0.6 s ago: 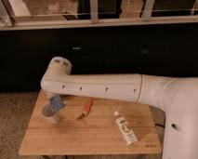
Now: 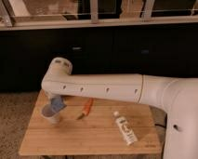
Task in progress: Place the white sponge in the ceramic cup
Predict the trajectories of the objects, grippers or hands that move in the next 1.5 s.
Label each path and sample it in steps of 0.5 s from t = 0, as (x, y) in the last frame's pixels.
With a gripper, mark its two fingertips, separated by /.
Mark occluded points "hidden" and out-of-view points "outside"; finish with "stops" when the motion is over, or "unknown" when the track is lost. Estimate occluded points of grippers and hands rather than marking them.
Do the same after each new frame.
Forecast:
blue-grey sponge: (58, 104) (55, 105) (51, 107) (49, 108)
robot's right gripper: (57, 97)/(53, 99) (50, 99)/(46, 102) (50, 98)/(43, 102) (56, 93)/(36, 105)

